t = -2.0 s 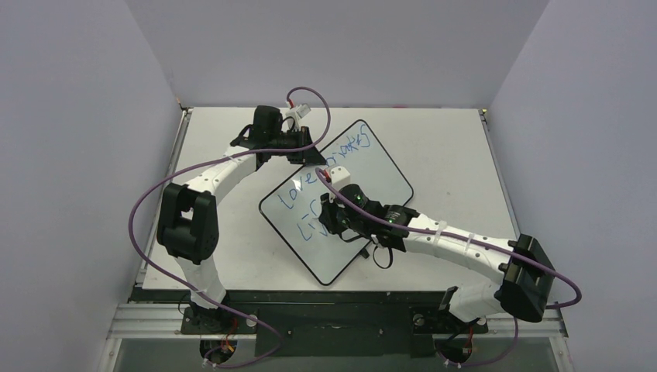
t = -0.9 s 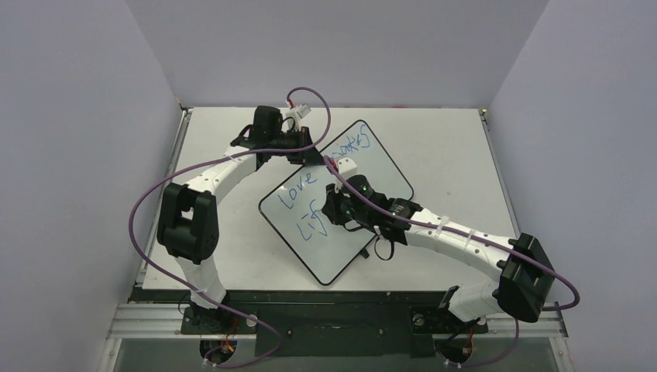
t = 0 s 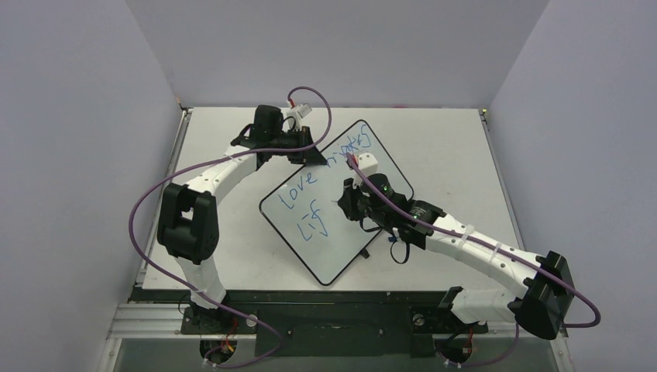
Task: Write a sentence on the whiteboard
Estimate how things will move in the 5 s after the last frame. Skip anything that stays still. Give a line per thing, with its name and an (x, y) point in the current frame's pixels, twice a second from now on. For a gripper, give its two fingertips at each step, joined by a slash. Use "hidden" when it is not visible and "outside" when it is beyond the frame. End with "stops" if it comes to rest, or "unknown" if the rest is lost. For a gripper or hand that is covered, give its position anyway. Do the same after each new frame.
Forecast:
white marker pen: (348, 203) (351, 202) (355, 200) (348, 208) (342, 212) (342, 209) (345, 207) (346, 212) (347, 216) (353, 202) (357, 192)
robot's right gripper: (340, 202)/(343, 200) (344, 202)/(347, 201) (347, 199)/(350, 198) (342, 206)/(344, 204) (332, 214)/(335, 212) (337, 206)/(340, 205) (332, 205)/(334, 204) (329, 212)/(332, 210) (339, 217)/(342, 215) (346, 200)/(349, 199) (351, 189)/(355, 188)

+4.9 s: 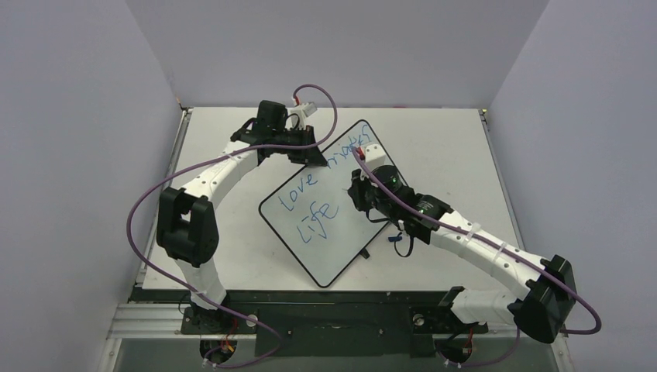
white marker pen: (357, 192) (359, 191) (356, 191) (355, 191) (359, 199) (362, 204) (360, 195) (358, 186) (360, 181) (368, 183) (367, 181)
robot's right gripper: (350, 191)/(353, 189) (352, 190)/(355, 188) (346, 188)/(350, 187) (347, 190)/(350, 189) (354, 205)/(357, 203) (354, 205)/(357, 204) (350, 196)/(353, 195) (351, 185)/(354, 184) (353, 180)/(356, 179) (362, 178)/(365, 177) (359, 176)/(363, 176)

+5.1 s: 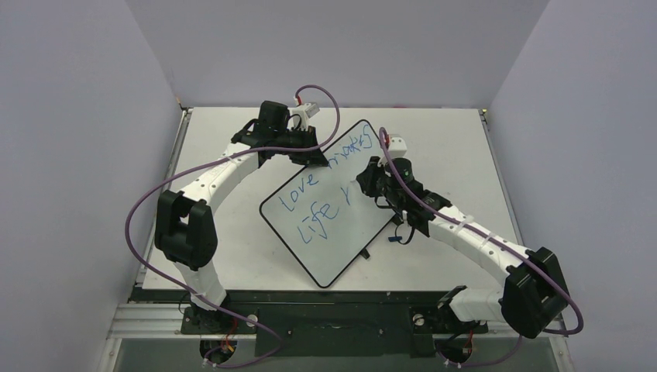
white marker pen: (366, 181) (370, 185) (375, 193) (369, 177) (369, 175) (369, 173) (371, 171) (378, 169) (381, 169) (379, 171) (378, 175)
robot's right gripper: (359, 177)/(362, 177) (361, 182)/(364, 182) (369, 192)/(372, 192) (360, 174)/(363, 174) (353, 171)/(356, 171) (360, 169)/(363, 169) (368, 164)/(371, 164) (378, 163)/(380, 164) (373, 165)/(376, 166) (371, 165)/(374, 166) (370, 173)/(372, 174)

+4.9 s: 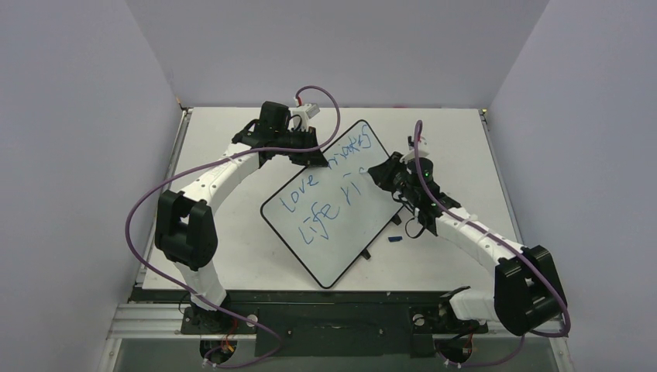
white marker pen: (378, 173) (380, 182) (384, 179) (387, 176) (386, 164) (383, 157) (382, 157) (387, 170) (391, 179) (389, 171) (386, 162)
robot's right gripper: (370, 170)/(372, 171) (372, 180)/(375, 181) (378, 180)/(380, 180) (380, 175)/(383, 176) (380, 158)/(383, 159) (376, 152)/(378, 153) (375, 154)/(377, 155) (379, 166)/(382, 167) (384, 178)/(386, 179) (381, 170)/(384, 170) (379, 159)/(381, 160)

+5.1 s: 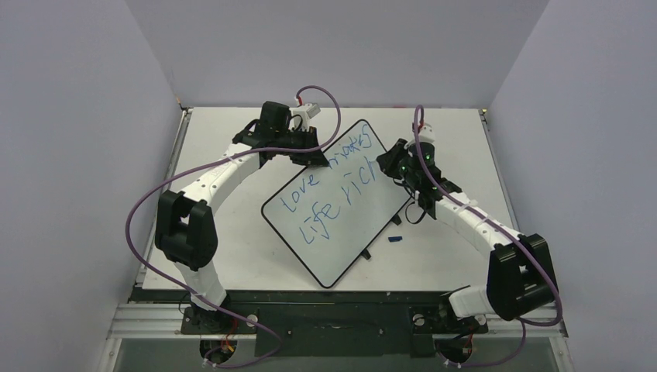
white marker pen: (386, 160) (390, 159) (396, 169) (401, 177) (409, 174) (411, 175) (413, 175) (415, 173) (425, 158) (448, 131) (464, 123)
robot's left gripper: (326, 164)/(328, 165) (326, 164)/(328, 165) (326, 164)/(328, 165) (327, 164)/(329, 164) (327, 164)/(329, 164) (325, 166)/(329, 167) (324, 173)/(330, 175) (321, 171)/(332, 174) (313, 142)/(327, 148) (361, 186)/(369, 200) (391, 222)/(392, 236)
robot's right gripper: (378, 158)/(381, 159) (383, 156)/(386, 157) (389, 168)/(391, 169) (395, 175)/(398, 176) (403, 171)/(406, 172) (406, 172)/(409, 173) (408, 171)/(411, 172) (409, 171)/(412, 172) (420, 151)/(423, 152) (440, 125)/(443, 127) (463, 117)/(466, 118)

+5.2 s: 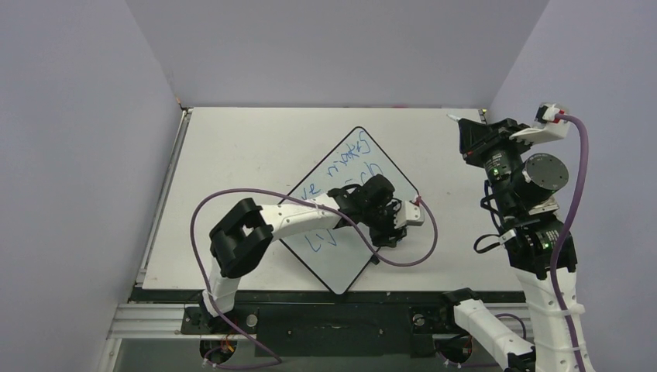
white marker pen: (466, 125) (467, 127) (469, 129) (469, 129) (469, 130) (469, 131) (468, 132) (467, 132) (463, 129) (455, 125) (446, 123)
blue marker cap: hidden hidden hidden hidden hidden hidden hidden (399, 232) (399, 226) (389, 210) (368, 195)
robot's left gripper: (395, 232)/(396, 245) (394, 235)/(395, 248) (399, 233)/(400, 246) (398, 233)/(398, 245) (397, 233)/(398, 243) (394, 235)/(395, 242) (394, 237)/(395, 240) (396, 239)/(396, 243) (402, 221)/(402, 225) (386, 211)/(386, 214) (353, 185)/(355, 189)
robot's right gripper: (464, 120)/(467, 121) (467, 122)/(471, 123) (466, 123)/(470, 125) (466, 124)/(469, 125) (465, 125)/(469, 126) (466, 126)/(470, 127) (465, 127)/(469, 128) (465, 127)/(468, 128) (464, 123)/(467, 124) (453, 119)/(456, 120) (434, 122)/(437, 123)

